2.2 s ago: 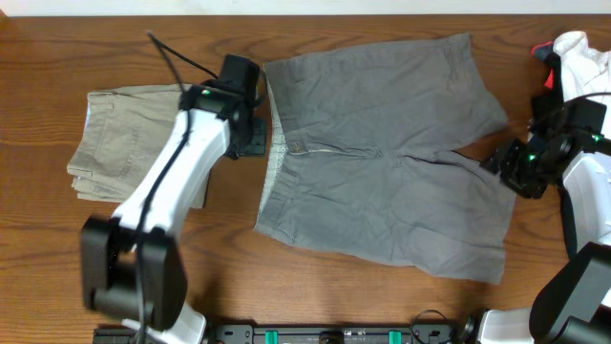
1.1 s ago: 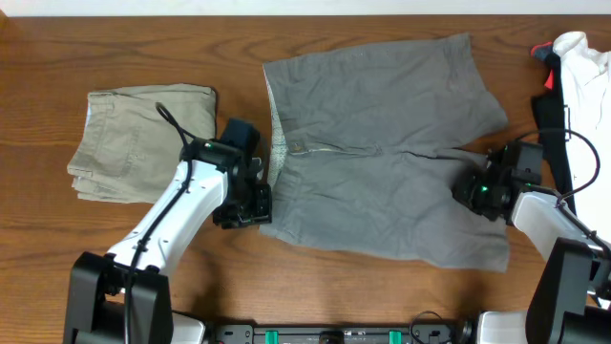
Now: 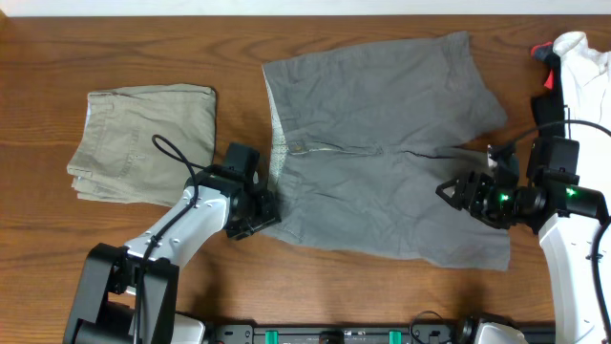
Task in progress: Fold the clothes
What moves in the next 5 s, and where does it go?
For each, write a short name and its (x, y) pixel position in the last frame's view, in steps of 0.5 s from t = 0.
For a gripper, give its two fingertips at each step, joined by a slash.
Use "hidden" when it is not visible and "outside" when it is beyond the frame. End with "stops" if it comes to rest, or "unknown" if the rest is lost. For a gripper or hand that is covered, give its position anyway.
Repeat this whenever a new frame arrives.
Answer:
robot's left gripper: (258, 224)/(278, 216) (255, 237)/(274, 229) (257, 232)/(277, 220) (269, 231)/(279, 223) (276, 227)/(277, 226) (276, 227)/(277, 226) (276, 227)/(277, 226) (276, 227)/(277, 226) (276, 226)/(277, 226) (275, 228)/(276, 227) (263, 209)/(264, 209)
robot's right gripper: (438, 191)/(460, 203) (442, 194)/(466, 206) (443, 195)/(468, 207) (444, 195)/(469, 207) (461, 210)/(493, 231) (493, 241)/(517, 270) (484, 259)/(500, 282) (491, 249)/(506, 274) (495, 242)/(508, 266) (497, 252)/(497, 252) (518, 226)/(518, 226)

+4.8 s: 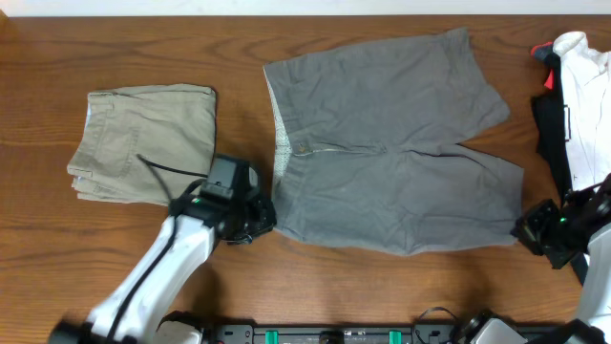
grey shorts: (390, 147) (363, 164) (366, 163) (355, 157) (344, 153) (339, 153) (338, 153) (344, 154) (358, 175) stops
robot's left gripper: (273, 216)/(274, 216) (242, 209)/(243, 209) (238, 176)/(239, 176) (221, 157)/(223, 157) (214, 144)/(215, 143) (187, 144)/(216, 137) (234, 170)/(245, 169) (243, 196)/(255, 195) (243, 204)/(255, 204) (244, 182)/(258, 182) (244, 181)/(260, 181)
robot's right gripper: (516, 231)/(516, 231) (530, 211)/(530, 211) (501, 128)/(501, 128) (461, 91)/(461, 91) (433, 83)/(434, 83) (426, 88)/(438, 98) (398, 131)/(408, 134) (427, 166)/(427, 166) (469, 158)/(469, 158) (410, 160)/(410, 160) (380, 102)/(380, 102)

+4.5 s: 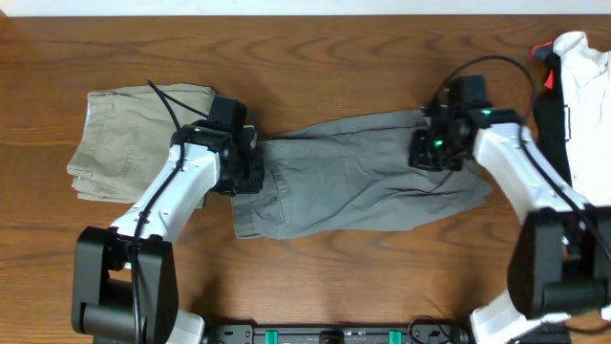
grey shorts: (358, 175) (357, 174) (355, 172) (355, 170) (394, 184) (406, 187) (403, 187) (394, 188) (370, 187) stops
robot's left gripper: (244, 182)/(258, 182) (244, 181)/(260, 181) (269, 172)/(279, 173) (277, 204)/(284, 205) (266, 204)/(273, 205) (278, 191)/(283, 191) (337, 181)/(342, 182) (323, 202)/(326, 202) (297, 194)/(300, 194) (304, 161)/(312, 161) (316, 183)/(322, 184)
robot's right gripper: (410, 160)/(410, 160) (380, 102)/(380, 102) (381, 171)/(382, 171) (391, 207)/(392, 207) (438, 226)/(438, 226) (416, 183)/(416, 183) (405, 189)/(405, 189) (445, 196)/(448, 197) (475, 195)/(475, 195) (421, 162)/(421, 162) (369, 190)/(369, 190)

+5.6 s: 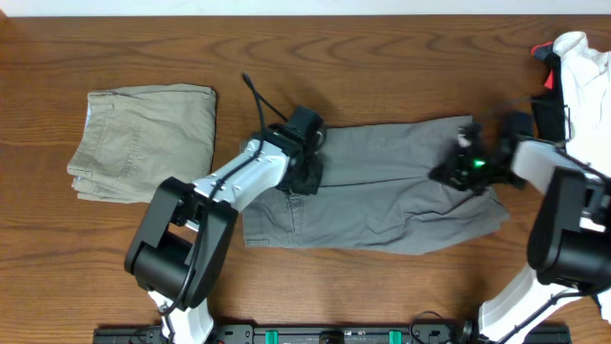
grey shorts: (368, 186) (367, 186) (367, 186) (368, 186) (379, 186) (327, 172) (338, 174) (362, 182) (384, 191) (382, 191) (373, 184)
robot's left gripper: (300, 181)/(306, 183) (252, 170)/(272, 172) (230, 183)/(258, 179) (250, 201)/(276, 196) (273, 197)/(274, 197) (239, 157)/(240, 157) (289, 139)/(290, 139) (343, 141)/(345, 141) (391, 164)/(392, 164) (381, 169)/(382, 169) (286, 139)/(287, 139)
robot's right gripper: (435, 176)/(435, 176) (483, 154)/(485, 160) (456, 136)/(466, 142) (434, 158)/(448, 163) (436, 158)/(450, 163) (436, 157)/(450, 162) (437, 156)/(450, 160) (437, 158)/(450, 163) (439, 164)/(453, 170) (457, 184)/(464, 187) (457, 188)/(462, 192)

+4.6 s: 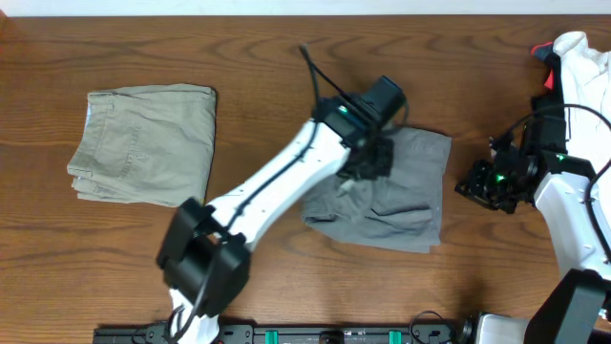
grey shorts: (382, 191) (371, 182) (360, 174) (358, 171) (364, 172) (362, 169) (363, 173) (371, 177) (375, 177) stops
robot's left gripper: (371, 165)/(372, 165) (273, 133)/(274, 133) (308, 122)/(310, 122) (380, 151)/(398, 155) (347, 146)/(361, 150) (313, 175)/(323, 179) (298, 189)/(306, 192) (297, 175)/(306, 177) (348, 117)/(359, 122) (320, 140)/(330, 145) (282, 134)/(310, 140)
robot's right gripper: (457, 189)/(462, 192) (457, 188)/(462, 192) (457, 188)/(462, 192) (457, 188)/(462, 192) (454, 187)/(460, 190) (398, 181)/(404, 181) (379, 212)/(379, 212) (400, 196)/(400, 196) (412, 159)/(412, 159) (435, 185)/(435, 185) (419, 170)/(445, 174)

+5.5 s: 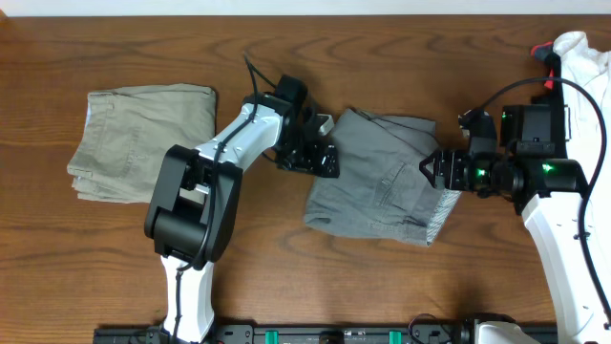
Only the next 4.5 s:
grey shorts: (380, 178) (389, 181) (396, 190) (260, 100) (191, 111) (171, 121) (170, 122) (175, 120) (174, 122) (192, 125)
robot's left gripper: (310, 166)/(339, 174) (339, 166)/(353, 171) (349, 182)/(350, 182) (246, 75)/(247, 75) (142, 107)/(143, 106) (92, 135)/(99, 129) (80, 144)/(100, 125) (130, 147)/(146, 136) (150, 146)/(151, 146) (178, 140)/(178, 139)

